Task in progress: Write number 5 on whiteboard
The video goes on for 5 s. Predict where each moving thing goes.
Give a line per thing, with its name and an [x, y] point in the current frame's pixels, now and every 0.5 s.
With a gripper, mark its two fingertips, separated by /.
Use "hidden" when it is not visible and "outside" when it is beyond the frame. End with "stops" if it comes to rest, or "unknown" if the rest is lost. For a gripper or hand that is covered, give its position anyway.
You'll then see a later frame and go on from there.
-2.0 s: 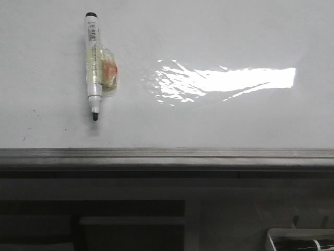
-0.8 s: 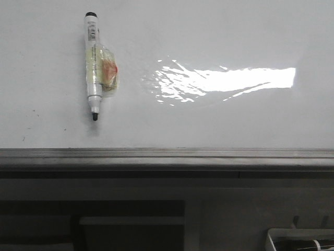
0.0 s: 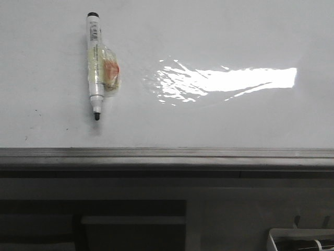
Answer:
white marker with taped red magnet: [97, 67] [97, 67] [98, 67] [107, 70] [136, 84] [135, 90] [134, 97] [145, 91] [164, 78] [194, 16] [198, 28]
left gripper: outside [18, 68]/[0, 84] [67, 85]/[46, 94] [105, 103]/[87, 100] [103, 124]/[99, 91] [100, 129]/[98, 97] [98, 135]/[97, 102] outside outside outside outside
right gripper: outside outside outside outside [304, 25]/[319, 19] [227, 54]/[241, 50] [150, 83]/[164, 82] [132, 84]/[146, 85] [154, 65]/[168, 69] [188, 12]/[201, 13] [189, 19]/[204, 22]

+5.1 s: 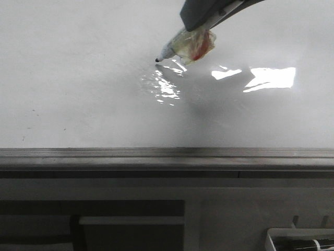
white marker with taped red magnet: [197, 35] [198, 54] [205, 68] [220, 69] [185, 74] [195, 25] [191, 37] [193, 30] [201, 11] [182, 18] [139, 47]
right gripper: [187, 24]/[202, 27] [185, 44]/[202, 47] [190, 58]/[207, 61] [206, 60]/[223, 63] [173, 64]/[190, 68] [184, 15]/[200, 19] [179, 27]/[195, 31] [181, 23]/[198, 25] [192, 9]/[208, 10] [172, 14]/[188, 14] [125, 37]/[140, 36]

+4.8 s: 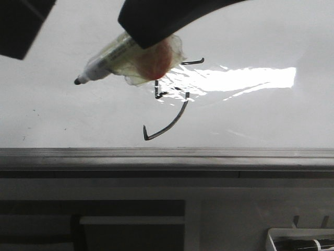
white marker with taped red magnet: [146, 44] [128, 51] [125, 53] [117, 49] [107, 43] [98, 37] [100, 45] [102, 53] [102, 56] stops
left gripper: [22, 53]/[48, 8] [89, 81]/[95, 44] [86, 104]/[83, 60] [89, 100]/[79, 69] [93, 88]/[78, 76] [98, 77]/[76, 84] [108, 80]/[81, 88] [117, 83]/[86, 92] [113, 26]/[54, 47] outside outside
right gripper: [133, 34]/[149, 34] [112, 42]/[128, 39] [111, 45]/[127, 42] outside outside outside outside outside outside outside outside

